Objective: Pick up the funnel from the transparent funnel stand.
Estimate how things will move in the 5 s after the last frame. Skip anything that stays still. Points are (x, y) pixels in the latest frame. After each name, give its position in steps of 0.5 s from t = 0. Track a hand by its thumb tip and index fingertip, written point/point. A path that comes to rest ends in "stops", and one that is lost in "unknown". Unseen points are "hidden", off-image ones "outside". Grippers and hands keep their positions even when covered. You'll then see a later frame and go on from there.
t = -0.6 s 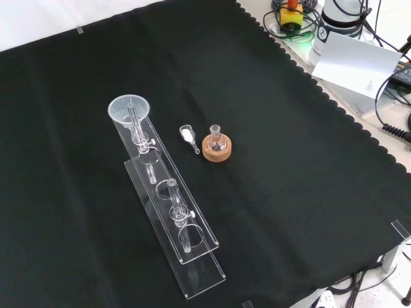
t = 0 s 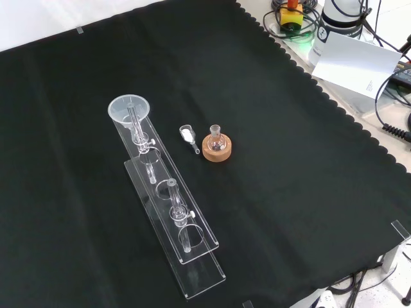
five-fingered robot hand: outside outside outside (170, 18)/(112, 6) (151, 50)/(91, 37) (156, 74)/(92, 69) (162, 90)/(99, 90) (162, 102)/(100, 106) (161, 107)/(98, 111) (160, 112)/(95, 116) (158, 115)/(94, 120)

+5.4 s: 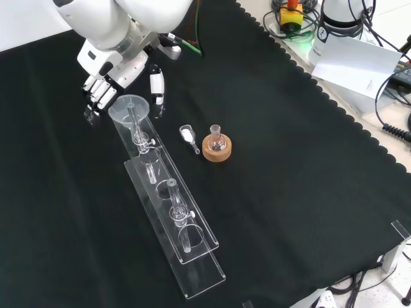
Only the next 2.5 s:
translucent plastic funnel: (130, 113) (129, 113) (129, 113) (131, 109) (131, 96) (135, 70)
five-fingered robot hand: (157, 117)/(93, 124) (157, 119)/(91, 126) (156, 120)/(94, 127) (156, 116)/(104, 121) (157, 106)/(102, 108) (162, 82)/(104, 80)

